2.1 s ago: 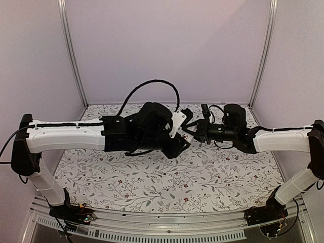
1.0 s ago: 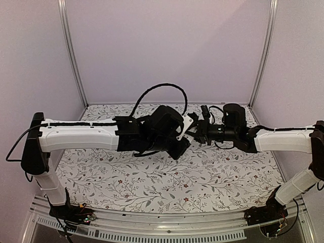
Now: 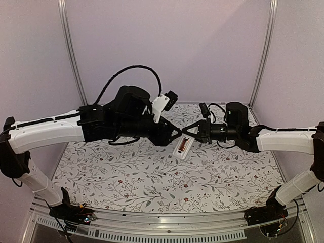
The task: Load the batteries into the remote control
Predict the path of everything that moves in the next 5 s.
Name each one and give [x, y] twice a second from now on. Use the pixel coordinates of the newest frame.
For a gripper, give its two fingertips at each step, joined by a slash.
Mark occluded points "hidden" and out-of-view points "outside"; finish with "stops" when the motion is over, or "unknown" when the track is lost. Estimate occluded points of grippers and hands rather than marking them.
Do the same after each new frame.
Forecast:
white remote control: [185, 143] [185, 144] [184, 144] [183, 144] [180, 145] [173, 140] [169, 136] [168, 135] [167, 135] [164, 133] [148, 128]
copper and black battery: [182, 144] [182, 148] [181, 149] [181, 150] [178, 151] [172, 145] [168, 141] [167, 140] [166, 140] [164, 138] [149, 133]
robot's left gripper: [170, 125]/[181, 133] [171, 138]/[176, 141] [179, 140]/[182, 142] [181, 141]/[183, 142] [179, 143]/[180, 143] [168, 136]/[170, 135] [167, 134]/[169, 134] [166, 133]/[168, 133] [165, 132]/[167, 133] [163, 131]/[165, 131] [145, 127]/[147, 126]
robot's right gripper: [183, 131]/[184, 133] [181, 134]/[181, 135] [178, 134]/[178, 134] [177, 133]/[177, 133] [191, 117]/[192, 120] [227, 135]/[237, 135] [240, 146]/[250, 144] [240, 144]/[248, 143] [239, 146]/[243, 146] [228, 149]/[229, 149] [193, 159]/[194, 158]

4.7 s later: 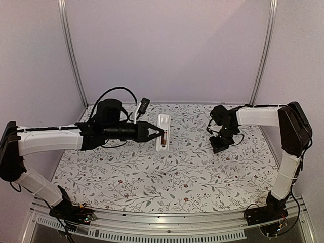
white remote control: [163, 133] [141, 126] [130, 124] [130, 126] [131, 127] [145, 132] [163, 140] [174, 144] [176, 145] [181, 142] [199, 141]
copper and black battery: [163, 138] [142, 130] [132, 128] [132, 129] [133, 130] [145, 137] [161, 145] [172, 150] [173, 152] [178, 148] [196, 144]
robot's left gripper: [161, 131]/[163, 132] [136, 124]/[138, 123] [128, 124]/[130, 123] [128, 125]/[130, 124] [129, 125]/[131, 124] [144, 131]/[145, 131] [167, 139]/[167, 141] [174, 142]/[174, 144] [176, 143]/[176, 144] [172, 135]/[176, 140] [153, 150]/[164, 157]
robot's right gripper: [215, 152]/[217, 151] [185, 167]/[186, 166] [168, 188]/[168, 186] [172, 192]/[172, 184] [169, 178]/[170, 165] [184, 136]/[197, 122] [179, 130]/[183, 127] [178, 130]/[178, 130] [176, 132]/[177, 132] [178, 131]/[178, 131] [204, 123]/[205, 124]

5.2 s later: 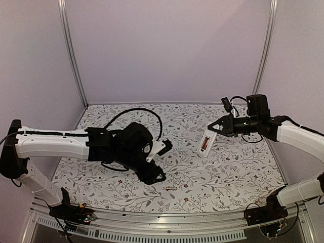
white remote control: [208, 141] [213, 142] [216, 143] [216, 143] [216, 142] [216, 141] [216, 141] [216, 141] [216, 141] [216, 141] [215, 144]
copper and black battery: [205, 143] [210, 145] [213, 145] [213, 145] [213, 145] [213, 144] [213, 144] [213, 144] [213, 144] [213, 144] [211, 147]
copper and black battery: [171, 189] hidden hidden hidden hidden hidden hidden hidden [150, 162] stops
robot's left gripper: [156, 169]/[165, 179] [169, 181]/[172, 189] [171, 186]/[173, 192] [172, 189]/[172, 190] [167, 163]/[168, 164] [146, 148]/[147, 147] [146, 158]/[147, 158] [146, 163]/[149, 161] [144, 161]/[152, 156] [143, 127]/[159, 124] [141, 130]/[149, 146]
robot's right gripper: [209, 127]/[211, 128] [214, 131]/[216, 132] [218, 130]/[219, 131] [217, 130]/[219, 132] [218, 129]/[220, 130] [218, 129]/[219, 130] [218, 129]/[219, 130] [218, 129]/[219, 130] [218, 129]/[219, 130] [217, 129]/[219, 130] [217, 132]/[218, 133]

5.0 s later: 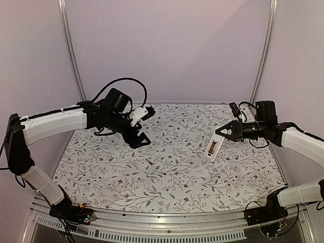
white remote control: [215, 144] [213, 146] [211, 148] [210, 148] [210, 151] [197, 154] [180, 158] [171, 158] [169, 158] stops
copper and black battery: [212, 147] [210, 149] [208, 151] [207, 151] [207, 154] [194, 156] [177, 160] [168, 159] [166, 159] stops
copper and black battery: [150, 162] [150, 162] [150, 162] [150, 162] hidden [167, 140] [166, 153] [168, 157] stops
robot's left gripper: [141, 128]/[150, 143] [148, 149]/[146, 160] [149, 157]/[146, 164] [149, 160]/[147, 165] [148, 167]/[148, 168] [162, 143]/[163, 144] [163, 154]/[165, 155] [164, 163]/[166, 164] [163, 161]/[164, 162] stops
robot's right gripper: [217, 132]/[218, 133] [215, 134]/[216, 136] [213, 136]/[214, 138] [212, 136]/[213, 137] [212, 139]/[212, 141] [200, 143]/[201, 144] [182, 147]/[182, 149] [173, 144]/[173, 146] [171, 144]/[172, 147] stops

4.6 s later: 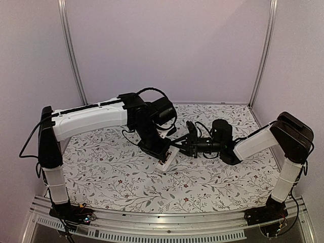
white remote control: [169, 157] [168, 158] [168, 158] [168, 157] [168, 158] [167, 161] [167, 165] stops
copper and black battery: [165, 158] [164, 159] [164, 159] [164, 158] [164, 159] [164, 163] [164, 167] hidden hidden hidden hidden
copper and black battery: [167, 156] [166, 158] [165, 159] [166, 158] [166, 159] [167, 163] [166, 167] hidden hidden hidden hidden
robot's left gripper: [162, 159]/[164, 160] [162, 159]/[165, 160] [162, 158]/[166, 160] [160, 141]/[171, 145] [136, 131]/[146, 146] [153, 155]/[153, 165] [161, 169]/[159, 176] [162, 170]/[161, 175] [163, 171]/[162, 174] [163, 171]/[163, 173] [167, 165]/[167, 166]
robot's right gripper: [171, 144]/[172, 147] [170, 146]/[171, 148] [170, 145]/[171, 148] [171, 144]/[171, 147] [171, 144]/[171, 146] [169, 148]/[169, 151] [168, 152]/[168, 154] [167, 152]/[168, 155] [168, 153]/[168, 156] [168, 151]/[168, 154] [168, 150]/[168, 153]

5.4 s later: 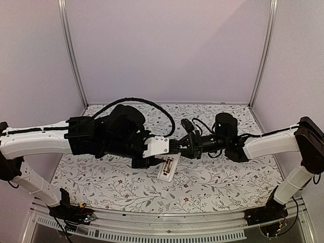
white remote control: [169, 165] [173, 161] [176, 158] [180, 156] [193, 153] [201, 154] [201, 153] [201, 153] [200, 153] [195, 154] [192, 154]
copper and black battery: [167, 166] [170, 164] [173, 160] [176, 159] [190, 156] [197, 156] [198, 155] [198, 154] [196, 154] [192, 155] [189, 155]
copper and black battery: [169, 167] [173, 164] [175, 161] [178, 159] [192, 156] [200, 156] [200, 155] [200, 155] [199, 155] [194, 155] [191, 156]
white battery cover: [160, 173] [160, 173] [160, 173] [160, 173] [160, 173] [160, 173] [160, 173] [160, 173] [164, 167] [171, 156] [177, 147]
robot's left gripper: [165, 149]/[165, 162] [155, 140]/[166, 160] [165, 155]/[174, 164] [164, 150]/[176, 162] [154, 138]/[160, 157] [156, 159]/[154, 174] [159, 162]/[157, 173] [159, 168]/[156, 177] [156, 172]/[155, 176] [161, 156]/[163, 160] [175, 148]/[178, 152]
robot's right gripper: [170, 149]/[171, 151] [175, 145]/[175, 146] [175, 144]/[176, 145] [179, 141]/[179, 142] [196, 141]/[197, 143] [204, 141]/[205, 143] [205, 140]/[206, 141] [205, 140]/[206, 142] [206, 140]/[207, 142] [203, 142]/[204, 144] [196, 142]/[196, 144]

